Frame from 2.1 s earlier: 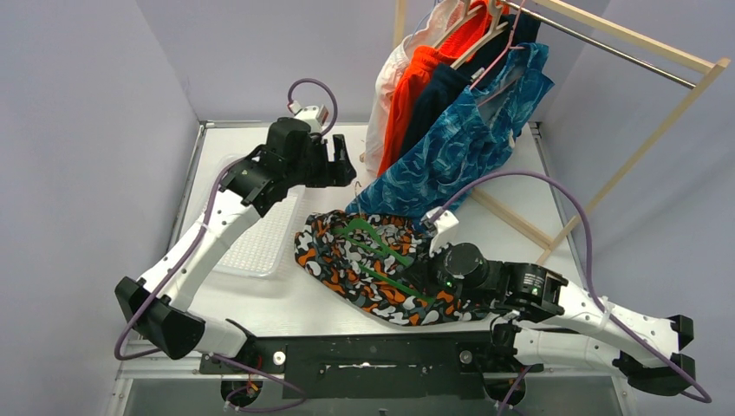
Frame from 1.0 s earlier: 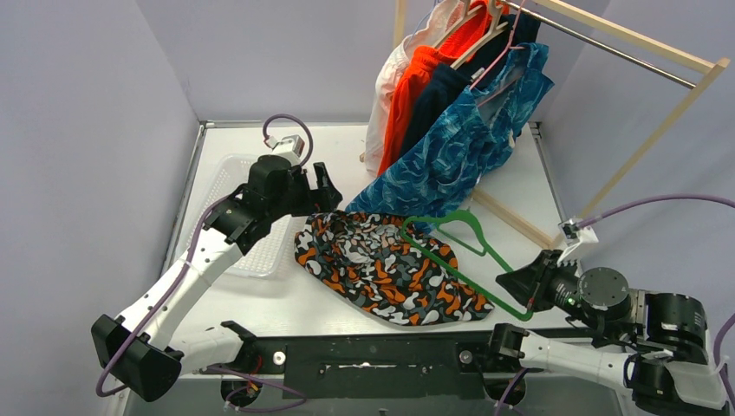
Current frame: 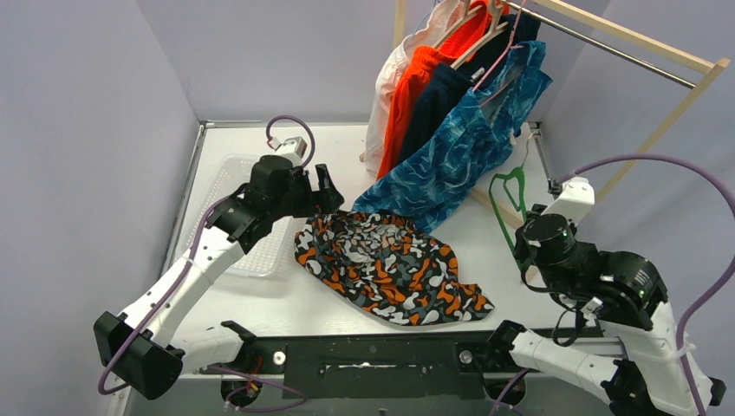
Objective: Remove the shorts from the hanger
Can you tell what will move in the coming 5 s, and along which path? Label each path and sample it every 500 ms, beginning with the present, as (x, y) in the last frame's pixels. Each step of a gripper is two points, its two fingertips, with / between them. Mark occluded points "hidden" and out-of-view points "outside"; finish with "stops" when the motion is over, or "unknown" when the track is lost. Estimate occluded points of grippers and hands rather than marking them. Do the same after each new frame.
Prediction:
green hanger: (511, 210) (527, 159) (523, 157) (522, 154) (535, 142) (541, 125) (538, 113) (553, 100) (571, 91) (562, 101) (559, 108)
robot's right gripper: (520, 230)/(521, 230) (523, 195)/(524, 195) (526, 181)/(527, 181) (515, 193)/(516, 194) (526, 192)/(527, 192) (536, 163)/(537, 163) (518, 162)/(519, 162) (537, 147)/(538, 147) (553, 132)/(553, 133) (528, 153)/(550, 161) (523, 180)/(559, 196)

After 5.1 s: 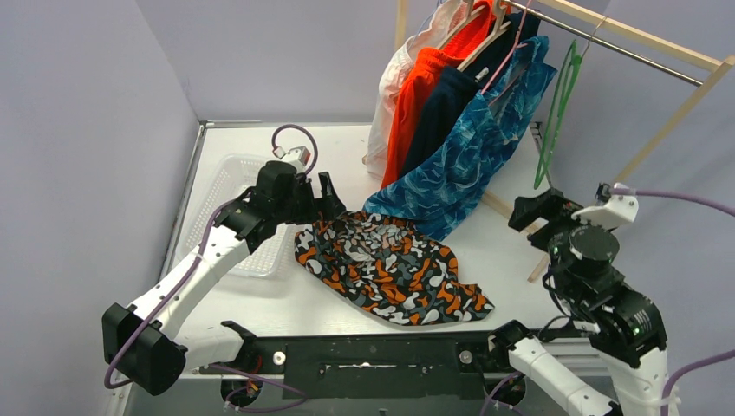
orange camouflage shorts: (388, 270) (388, 270) (390, 276) (392, 282) (392, 288) (381, 292) (378, 294) stops
robot's left gripper: (314, 210)/(343, 208) (316, 230)/(345, 229) (326, 251)/(355, 251) (335, 268)/(360, 266) (356, 266)/(379, 260) (367, 266)/(388, 264) (366, 272)/(370, 273) (364, 271)/(376, 273) (376, 269)/(394, 269) (379, 274)/(390, 274) (384, 273)/(394, 273)
robot's right gripper: (520, 197)/(553, 213) (458, 254)/(481, 267) (438, 234)/(461, 250) (425, 255)/(428, 257) (398, 282)/(399, 282) (377, 300)/(378, 300) (399, 272)/(414, 277) (419, 259)/(420, 259) (398, 263)/(398, 263) stops

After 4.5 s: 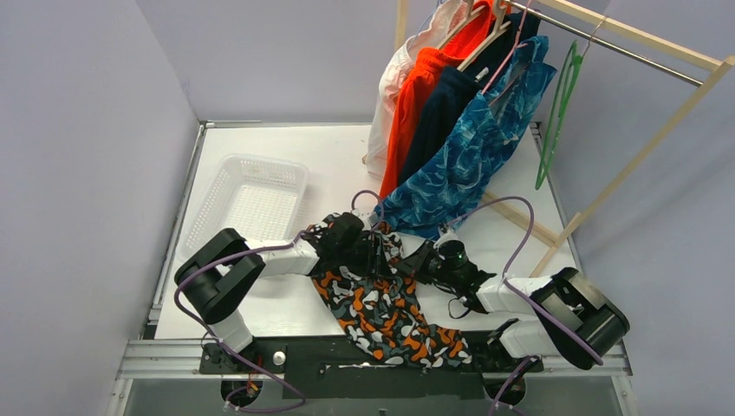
orange camouflage shorts: (377, 299) (377, 299) (377, 299) (376, 299) (377, 298) (380, 299) (368, 302) (309, 217) (256, 146) (237, 170) (240, 148)
robot's left gripper: (379, 274)/(389, 274) (385, 273)/(394, 273) (384, 270)/(389, 270) (385, 272)/(385, 272) (374, 264)/(377, 265) (377, 256)/(403, 265) (371, 267)/(371, 267) (295, 160)/(295, 160) (195, 69)/(196, 69) (194, 101)/(194, 101) (241, 95)/(241, 95)
robot's right gripper: (396, 265)/(397, 265) (394, 268)/(394, 268) (391, 268)/(392, 268) (390, 272)/(391, 272) (420, 256)/(425, 260) (440, 267)/(448, 272) (442, 268)/(450, 274) (441, 266)/(449, 272) (435, 266)/(443, 271) stops

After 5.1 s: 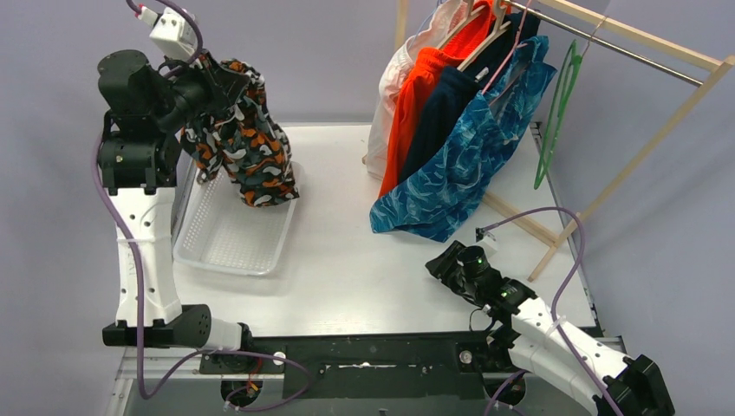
orange camouflage shorts: (242, 137) (254, 148) (236, 154) (233, 191) (245, 210) (244, 216) (244, 214) (245, 213) (248, 213) stops
robot's left gripper: (245, 75)/(245, 75) (243, 96)/(243, 96) (191, 71)/(191, 71) (208, 118)/(208, 118) (260, 180)/(260, 180) (258, 200)/(274, 194) (214, 172)/(242, 160) (257, 220)/(260, 217) (250, 216)/(263, 205) (242, 208)/(264, 196) (250, 212)/(273, 202)
robot's right gripper: (429, 265)/(437, 270) (429, 266)/(437, 272) (428, 268)/(436, 273) (427, 268)/(435, 274) (429, 268)/(437, 274) (432, 269)/(440, 274) (432, 270)/(441, 276) (432, 270)/(441, 275) (433, 259)/(444, 266) (409, 248)/(427, 251) (378, 230)/(409, 229)

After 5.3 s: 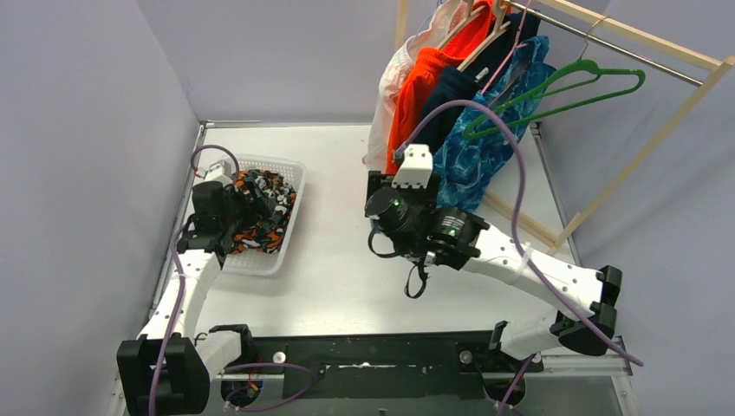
blue patterned shorts: (466, 154) (466, 154) (466, 154) (467, 156) (471, 162) (471, 167) (471, 170) (471, 177) (465, 200) (460, 215) (451, 243)
pink hanger: (509, 69) (509, 69) (509, 69) (509, 69) (512, 69) (509, 69) (506, 70) (509, 73) (506, 82) (488, 118) (440, 193)
robot's right gripper: (378, 191)/(411, 192) (390, 150)/(425, 154) (440, 119)/(474, 129) (469, 108)/(494, 115) (488, 94)/(503, 99) (496, 96)/(497, 96) (497, 87)/(499, 87) (504, 84)/(505, 84) (496, 102)/(497, 102) (477, 151)/(478, 152) (433, 237)/(434, 237)

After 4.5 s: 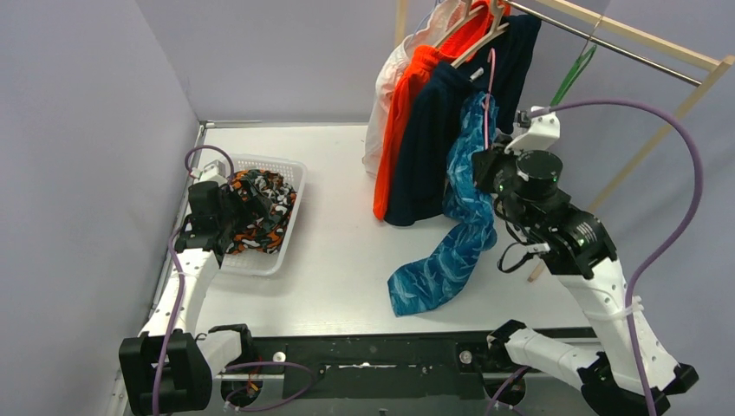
blue patterned shorts: (459, 216) (450, 244) (424, 258) (387, 252) (375, 267) (378, 285) (377, 286) (375, 286) (375, 288) stops
pink hanger: (487, 121) (437, 198) (400, 214) (386, 192) (379, 215) (374, 247) (370, 254) (368, 260) (371, 259) (375, 259) (378, 265)
robot's left gripper: (245, 211)/(269, 201) (246, 212)/(270, 201) (279, 207)/(301, 202) (258, 187)/(283, 179) (250, 188)/(276, 179) (308, 237)/(324, 227) (332, 248)/(343, 241) (340, 249)/(340, 249) (342, 252)/(342, 252) (337, 250)/(339, 249) (340, 248)/(357, 248)
robot's right gripper: (476, 155)/(477, 155) (432, 239)/(433, 239) (405, 248)/(406, 248) (410, 215)/(410, 214) (393, 240)/(394, 239) (395, 271)/(396, 270) (390, 283)/(390, 282) (388, 283)/(393, 276) (370, 267)/(377, 262) (378, 256)/(379, 255) (375, 266)/(376, 266)

